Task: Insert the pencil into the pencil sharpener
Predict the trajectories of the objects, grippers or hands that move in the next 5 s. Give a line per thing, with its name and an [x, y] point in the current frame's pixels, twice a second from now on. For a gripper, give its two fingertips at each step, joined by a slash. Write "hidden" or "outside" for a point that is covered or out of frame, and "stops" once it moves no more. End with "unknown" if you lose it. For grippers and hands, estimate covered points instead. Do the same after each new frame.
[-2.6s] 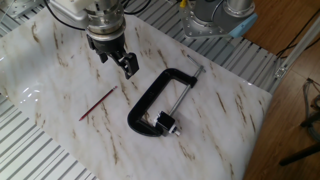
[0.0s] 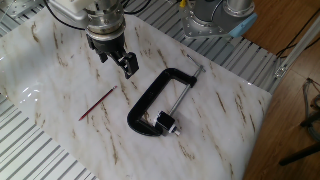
gripper: [128, 75]/[106, 60] [118, 70]/[118, 70] [119, 69]/[119, 69] [119, 68]/[119, 68] [118, 69]/[118, 69] [119, 71]/[119, 70] [118, 69]/[117, 69] [116, 67]/[113, 65] [111, 75]/[104, 70] [105, 91]/[97, 86] [105, 92]/[97, 87]

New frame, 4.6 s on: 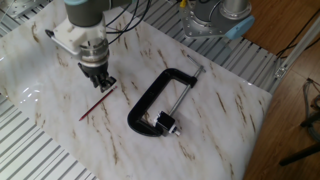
red pencil: [98, 103] [98, 103] [98, 103] [98, 103] [98, 103] [98, 103] [98, 103] [98, 103] [97, 102] [98, 98] [103, 92]
gripper: [104, 92]/[97, 87] [105, 92]/[97, 87] [105, 95]/[98, 90] [106, 98]/[99, 92] [107, 98]/[101, 93] [106, 98]/[101, 94] [106, 99]/[101, 94] [106, 98]/[102, 95] [105, 98]/[104, 97] [105, 91]/[105, 91] [107, 83]/[106, 83]

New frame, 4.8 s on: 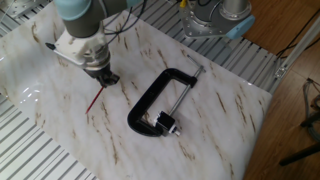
red pencil: [99, 93] [110, 91] [119, 96] [121, 100] [124, 101] [128, 99] [130, 98] [132, 100] [132, 102] stops
gripper: [106, 86]/[105, 86] [114, 83]/[114, 83] [117, 88]/[117, 89] [116, 95]/[115, 95] [118, 96]/[118, 96] [120, 93]/[120, 93] [124, 93]/[124, 93] [125, 94]/[125, 94] [126, 97]/[125, 97] stops

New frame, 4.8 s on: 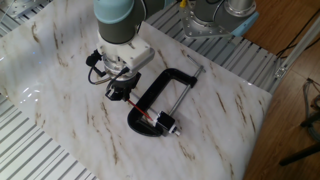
red pencil: [133, 104] [133, 103] [134, 102] [134, 102] [135, 102] [135, 102] [135, 102] [135, 102] [136, 102] [139, 103] [143, 105]
gripper: [126, 98]/[126, 98] [127, 97]/[127, 97] [128, 96]/[128, 96] [130, 97]/[130, 97] [131, 97]/[131, 97] [131, 96]/[131, 96] [130, 96]/[130, 96] [131, 98]/[131, 98] [131, 96]/[131, 97] [133, 96]/[133, 97] [137, 99]/[137, 99]

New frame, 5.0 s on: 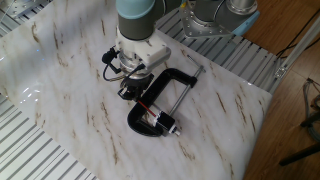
gripper: [138, 99]/[138, 99] [140, 101]/[140, 101] [142, 103]/[141, 104] [140, 103]/[136, 106] [133, 96]/[121, 106] [129, 92]/[116, 102] [133, 95]/[121, 105] [136, 99]/[125, 108] [138, 103]/[128, 112] [139, 107]/[132, 113] [139, 109]/[138, 109]

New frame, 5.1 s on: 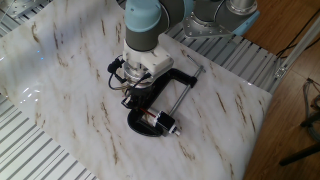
red pencil: [144, 111] [144, 109] [145, 108] [145, 108] [145, 107] [145, 107] [143, 108] [140, 110] stops
gripper: [139, 108]/[139, 108] [139, 105]/[138, 106] [140, 103]/[139, 103] [140, 104]/[140, 104] [139, 103]/[139, 104] [139, 104]/[138, 105] [136, 111]/[135, 111] [135, 115]/[134, 115] [134, 107]/[124, 116] [132, 103]/[120, 115] [125, 92]/[113, 103]

